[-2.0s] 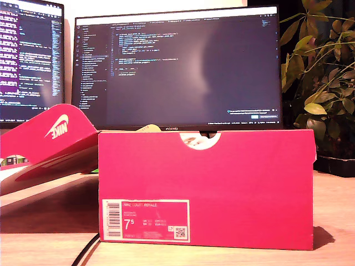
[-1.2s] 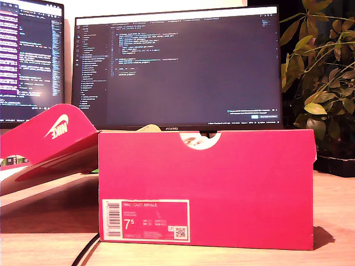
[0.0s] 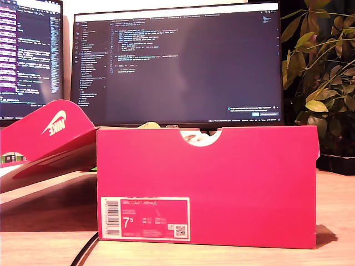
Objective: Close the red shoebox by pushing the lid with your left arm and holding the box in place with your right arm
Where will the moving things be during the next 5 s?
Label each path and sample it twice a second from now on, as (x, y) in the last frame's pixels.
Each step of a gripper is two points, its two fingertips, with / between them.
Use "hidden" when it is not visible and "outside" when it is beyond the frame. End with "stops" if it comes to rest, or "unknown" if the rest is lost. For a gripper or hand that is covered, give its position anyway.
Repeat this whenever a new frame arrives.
red shoebox: (206, 188) (206, 188) (206, 188) (206, 188) (206, 188) (206, 188) (206, 187) (205, 186) (201, 186) (194, 188) (192, 189)
red shoebox lid: (51, 147) (51, 147) (51, 147) (51, 147) (51, 147) (51, 147) (52, 131) (52, 115) (68, 93) (93, 69) (123, 87)
left gripper: outside outside outside outside outside outside outside (11, 123)/(13, 121) (26, 96)/(28, 94) (51, 51)/(53, 48) (79, 45)/(82, 42)
right gripper: outside outside outside outside outside (280, 162)/(284, 163) (280, 165)/(284, 166) (280, 168)/(284, 169) (277, 170)/(281, 171) (273, 170)/(277, 171) (268, 151)/(272, 153)

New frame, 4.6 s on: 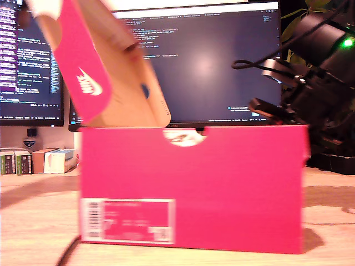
red shoebox lid: (98, 64) (130, 92) (162, 120) (194, 149) stops
left gripper: (55, 42)/(58, 39) (85, 46)/(88, 43) (115, 50)/(118, 47) (145, 54)/(148, 50) (137, 62)/(140, 58) (115, 47)/(118, 44) outside (37, 13)/(40, 11) (28, 39)/(31, 36) (9, 42)/(12, 39) outside
right gripper: (272, 170)/(276, 171) (267, 147)/(271, 148) (263, 124)/(266, 125) (258, 101)/(262, 103) (257, 124)/(261, 126) (269, 85)/(273, 87) outside outside outside outside outside

